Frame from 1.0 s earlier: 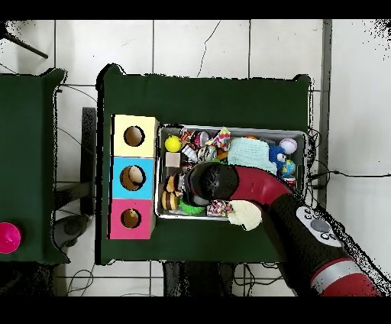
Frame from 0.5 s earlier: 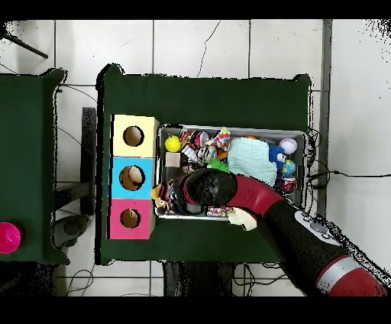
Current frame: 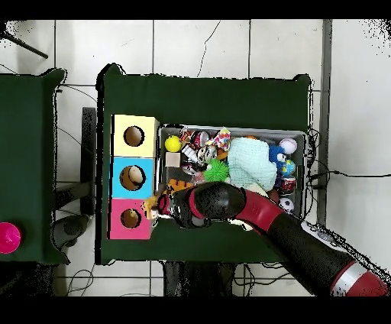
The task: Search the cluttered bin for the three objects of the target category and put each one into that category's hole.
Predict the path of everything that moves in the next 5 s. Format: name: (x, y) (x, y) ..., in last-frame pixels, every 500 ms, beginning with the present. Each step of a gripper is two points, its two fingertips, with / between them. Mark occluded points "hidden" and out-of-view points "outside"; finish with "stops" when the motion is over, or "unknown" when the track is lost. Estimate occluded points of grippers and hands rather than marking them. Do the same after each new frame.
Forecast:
small yellow plush toy: (151, 208) (135, 218) (125, 223) (117, 228) (114, 229) (116, 225) (122, 216) (128, 207) (131, 198) (131, 185) (129, 173)
gripper: (157, 209)/(157, 209) (142, 220)/(142, 220) (134, 221)/(134, 221) (124, 226)/(124, 226) (120, 226)/(120, 226) (123, 223)/(123, 223) (130, 212)/(130, 212) (137, 202)/(137, 202) (139, 194)/(139, 194) (140, 179)/(140, 179) (136, 169)/(136, 169)

